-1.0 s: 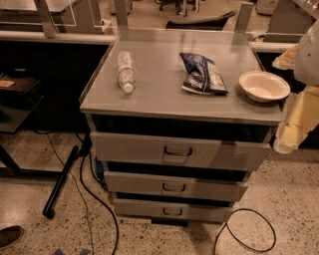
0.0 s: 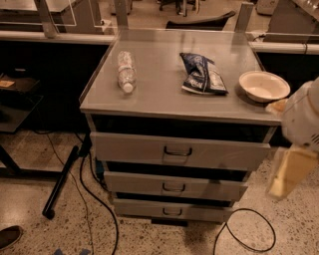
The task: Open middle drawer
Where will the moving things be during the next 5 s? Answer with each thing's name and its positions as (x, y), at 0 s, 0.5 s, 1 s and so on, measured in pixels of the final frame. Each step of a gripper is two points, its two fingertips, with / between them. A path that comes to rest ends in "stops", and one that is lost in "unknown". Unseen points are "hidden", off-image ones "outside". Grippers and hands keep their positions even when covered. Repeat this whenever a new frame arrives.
robot gripper: (267, 109)/(272, 197) (256, 144)/(261, 226) (251, 154)/(256, 237) (235, 189)/(238, 253) (228, 197)/(233, 253) (224, 197)/(223, 253) (221, 194)/(213, 250) (219, 191)/(207, 243) (216, 187)/(204, 236) (212, 182)/(200, 228) (209, 178)/(197, 222)

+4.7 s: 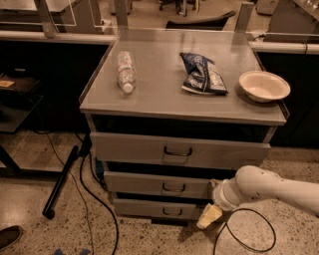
grey drawer with black handle: (175, 182) (175, 182) (175, 182) (175, 182) (175, 182) (175, 183) (174, 190) (174, 197) (174, 199) (173, 201) (173, 207)
robot gripper: (211, 181)/(199, 227) (208, 176)/(196, 220) (204, 175)/(194, 217) (202, 176)/(192, 217) (201, 176)/(190, 218) (200, 177)/(191, 219) (203, 190)/(196, 231) (206, 203)/(202, 244) (209, 207)/(207, 251) (214, 212)/(212, 253) (226, 224)/(223, 253)

